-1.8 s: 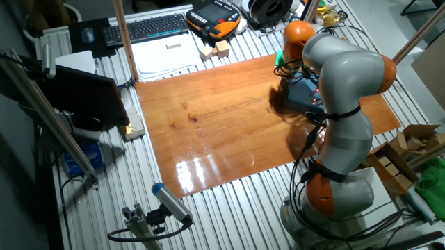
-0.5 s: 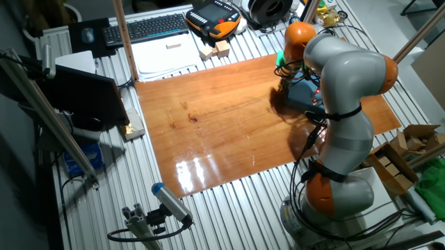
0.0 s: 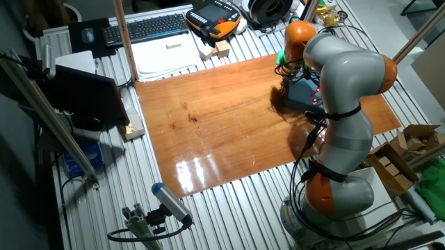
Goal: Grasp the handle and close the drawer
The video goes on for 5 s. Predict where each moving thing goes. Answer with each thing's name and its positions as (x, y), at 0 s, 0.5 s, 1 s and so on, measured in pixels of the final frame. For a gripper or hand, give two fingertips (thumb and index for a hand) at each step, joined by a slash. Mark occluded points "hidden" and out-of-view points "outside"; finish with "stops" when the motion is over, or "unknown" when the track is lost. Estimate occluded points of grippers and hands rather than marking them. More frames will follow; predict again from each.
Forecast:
gripper: (283, 79)/(280, 92) (282, 81)/(280, 92) (282, 83)/(281, 90) (282, 83)/(281, 90) (283, 84)/(282, 91) (283, 84)/(282, 91) (283, 80)/(281, 93) (280, 79)/(279, 93) (275, 79)/(275, 89) (268, 82)/(268, 86) (268, 85)/(268, 85)

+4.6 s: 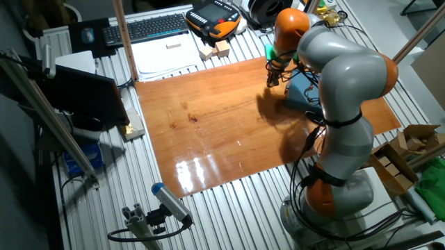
human hand: outside outside (163, 5)/(172, 6) (163, 5)/(171, 6) (161, 6)/(168, 7) (161, 6)/(168, 7) (161, 6)/(168, 7) (161, 6)/(167, 7) (162, 2)/(159, 7) (155, 8)/(152, 14) (161, 11)/(160, 17)

